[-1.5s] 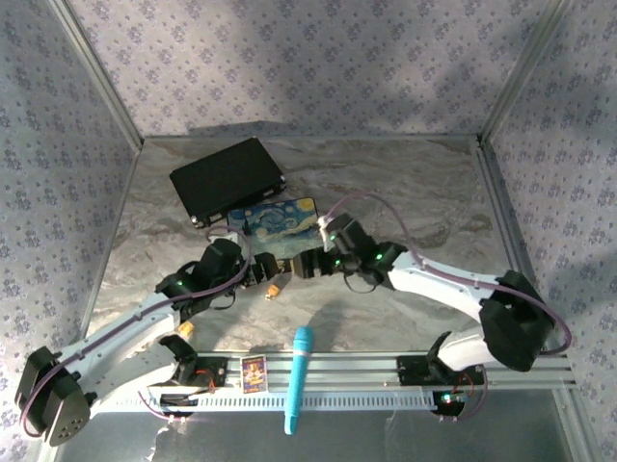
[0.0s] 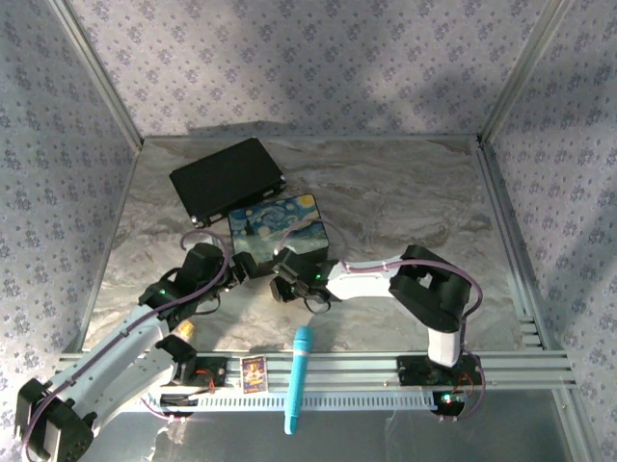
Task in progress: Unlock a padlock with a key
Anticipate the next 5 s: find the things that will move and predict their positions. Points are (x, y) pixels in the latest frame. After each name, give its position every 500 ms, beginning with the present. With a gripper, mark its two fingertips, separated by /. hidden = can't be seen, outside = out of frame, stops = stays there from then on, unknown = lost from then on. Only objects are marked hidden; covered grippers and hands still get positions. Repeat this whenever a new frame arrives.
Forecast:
Starry Night painted box: (279, 235) (281, 235) (284, 234) (287, 231) (284, 224) (284, 221) (284, 220) (284, 220) (283, 221) (280, 221) (277, 221)
brass padlock with key: hidden (291, 288) (296, 288) (297, 283) hidden hidden hidden hidden (342, 263) (353, 266) (364, 269)
robot's left gripper: (225, 272)/(250, 258) (229, 246)/(264, 246) (258, 239)/(282, 260) (273, 247)/(287, 262) (280, 253)/(292, 268) (284, 251)/(296, 266) (284, 250)/(297, 264) (284, 249)/(297, 264) (283, 249)/(296, 264) (263, 242)/(288, 262) (244, 245)/(275, 258)
robot's right gripper: (273, 287)/(282, 284) (287, 287)/(290, 286) (293, 287)/(295, 286) (294, 280)/(296, 281) (296, 267)/(297, 268) (303, 260)/(304, 261) (306, 257)/(308, 258) (312, 249)/(314, 250) (327, 245)/(329, 247) (339, 252)/(340, 254) (361, 264)/(367, 267)

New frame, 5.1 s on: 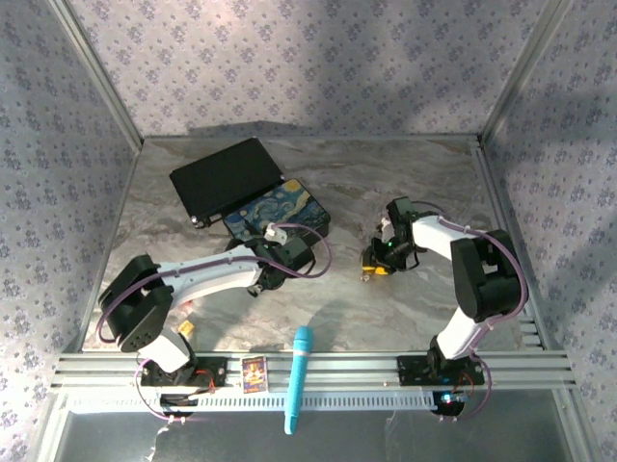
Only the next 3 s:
robot's left gripper: (238, 248)/(270, 261) (215, 248)/(249, 257) (218, 249)/(253, 256) (187, 228)/(225, 220) (161, 224)/(197, 215) (158, 237)/(191, 226) (170, 226)/(202, 220)
robot's right gripper: (364, 266)/(372, 268) (371, 269)/(382, 271) (368, 249)/(388, 251) (392, 199)/(427, 205) (425, 214)/(460, 221) (426, 222)/(458, 228) (417, 221)/(450, 224)

